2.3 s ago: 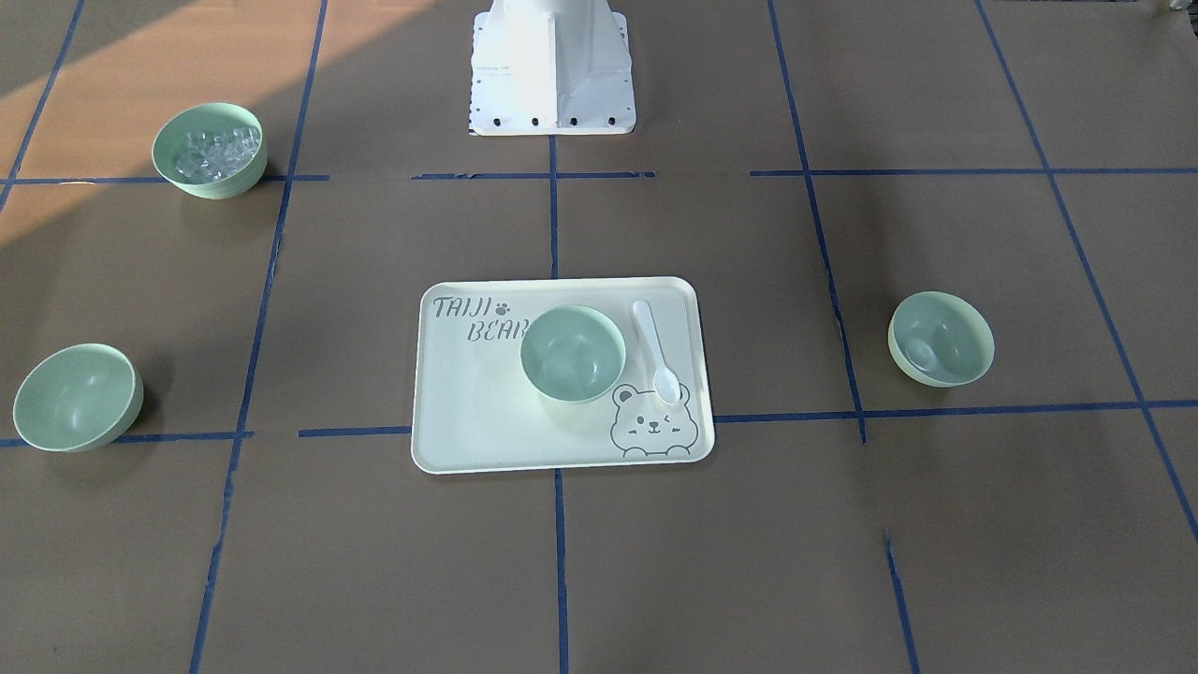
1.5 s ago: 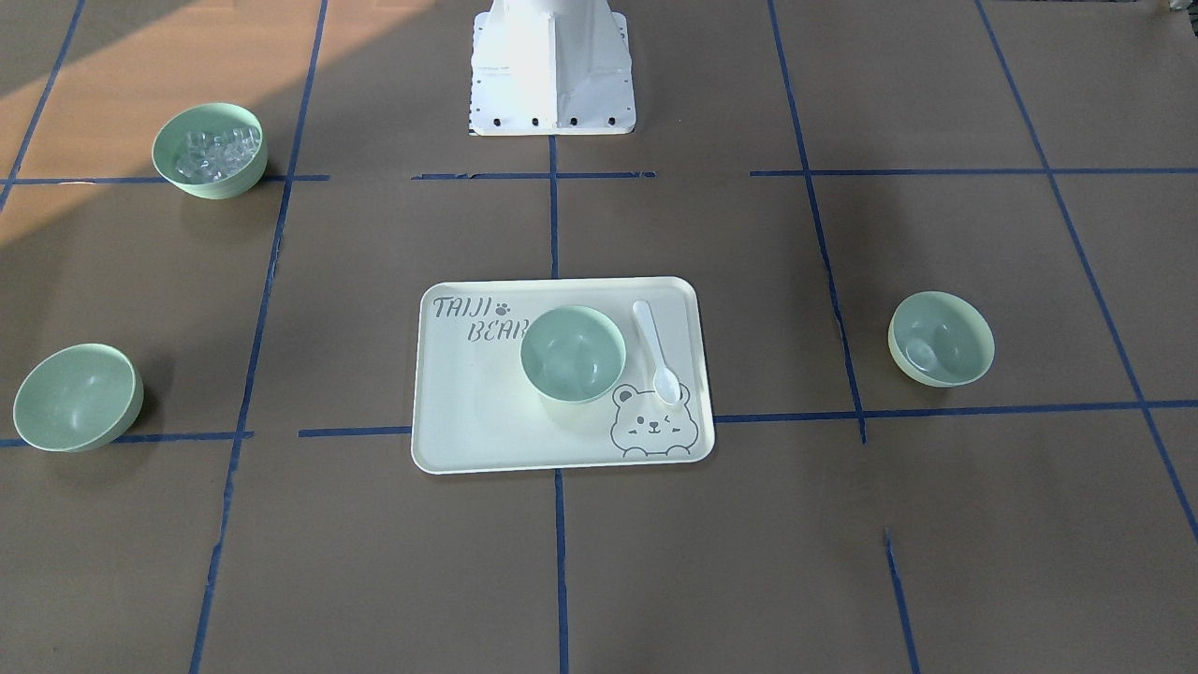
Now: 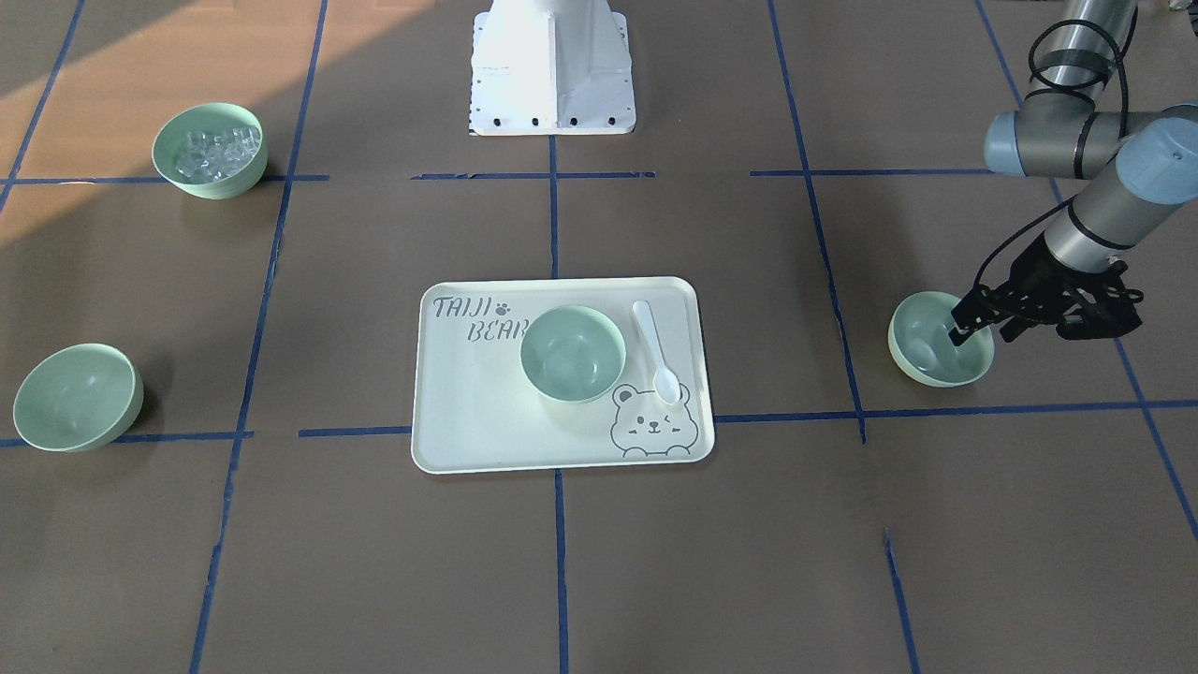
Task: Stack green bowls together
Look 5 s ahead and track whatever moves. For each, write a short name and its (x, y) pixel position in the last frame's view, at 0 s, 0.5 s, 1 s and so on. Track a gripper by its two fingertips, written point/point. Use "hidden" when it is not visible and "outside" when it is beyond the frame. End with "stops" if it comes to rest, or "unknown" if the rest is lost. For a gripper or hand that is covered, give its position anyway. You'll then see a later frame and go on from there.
green bowl: (940, 339) (933, 329) (923, 319) (879, 306) (815, 301) (744, 300) (704, 301) (627, 310) (577, 323) (572, 335) (570, 345)
green bowl: (79, 397) (79, 397) (79, 397) (79, 397) (79, 397) (79, 397) (79, 397) (69, 406) (61, 414) stops
robot's left gripper: (1004, 338)/(953, 340) (987, 339)/(951, 341) (962, 322)/(959, 322) (931, 295)/(929, 295) (852, 303)/(850, 304) (780, 294)/(777, 295) (725, 294)/(723, 294) (646, 301)/(643, 302) (620, 317)/(617, 318) (620, 324)/(617, 324) (623, 329)/(605, 333)
robot's right gripper: outside outside outside outside (22, 396)/outside (47, 400)/outside (37, 409)/(33, 409) (24, 418)/(21, 419) (12, 427)/(9, 428) stops

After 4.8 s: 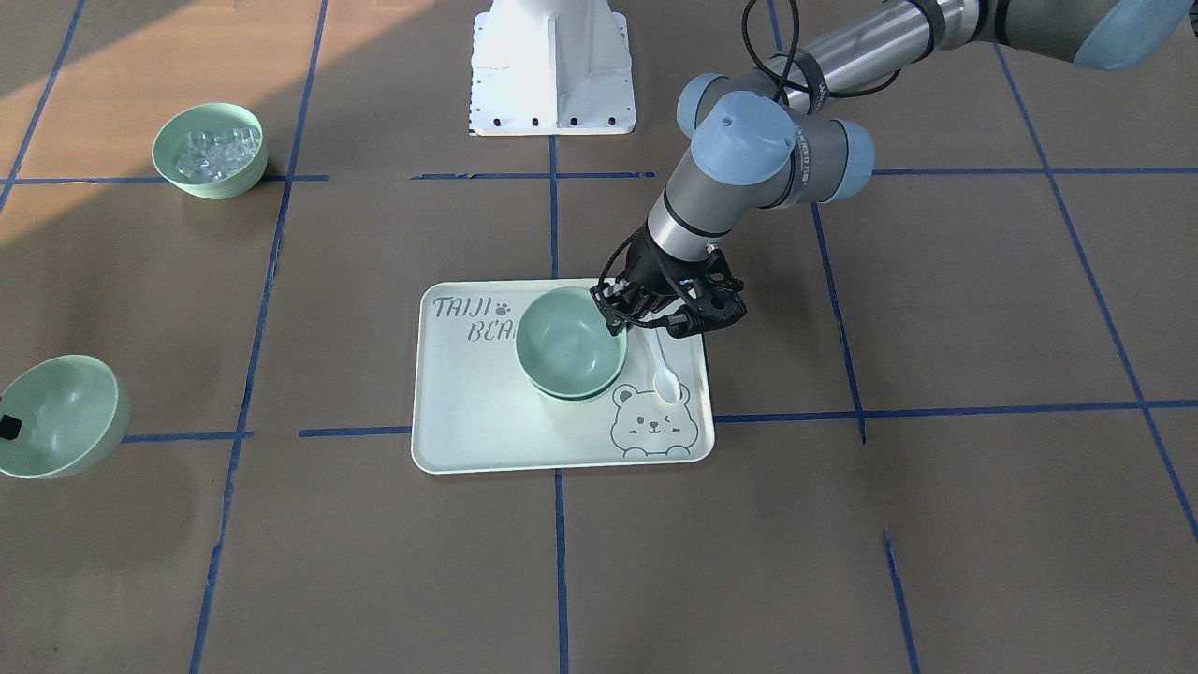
green bowl: (60, 416) (68, 421) (184, 403) (312, 383) (425, 356) (530, 326) (560, 325) (564, 335) (569, 344) stops
robot's left gripper: (617, 327)/(612, 328) (644, 331)/(598, 341) (721, 336)/(657, 346) (860, 342)/(789, 348) (1024, 365)/(944, 366) (1160, 372)/(1070, 370) outside/(1159, 365) outside/(1168, 359) outside/(1171, 358) outside/(1171, 358) outside/(1177, 328)
robot's right gripper: (11, 428)/(8, 429) (20, 433)/(17, 433) (80, 442)/(77, 443) (259, 402)/(256, 403) (425, 363)/(422, 363) (498, 337)/(495, 338) (519, 341)/(515, 342) (521, 349)/(518, 350) (543, 353)/(500, 362) (476, 371)/(397, 383) (220, 368)/(128, 389)

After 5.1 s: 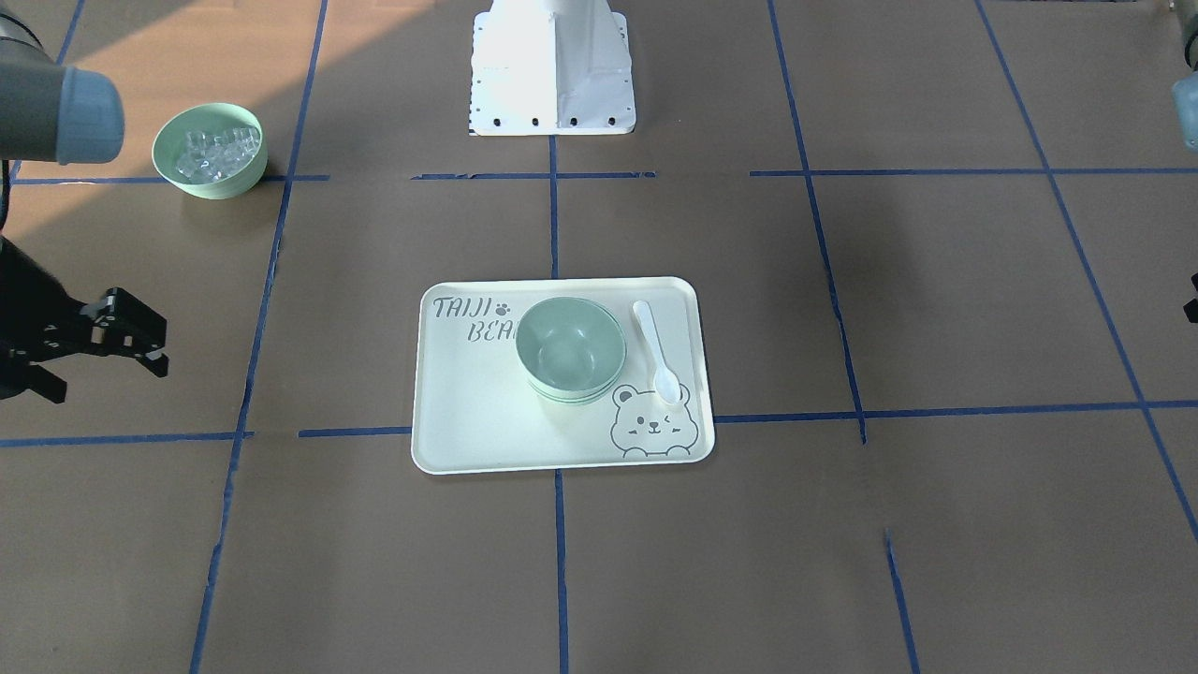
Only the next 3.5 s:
robot's left gripper: outside/(1188, 319) outside outside outside stops
robot's right gripper: (166, 368)/(72, 391) outside outside outside outside outside stops

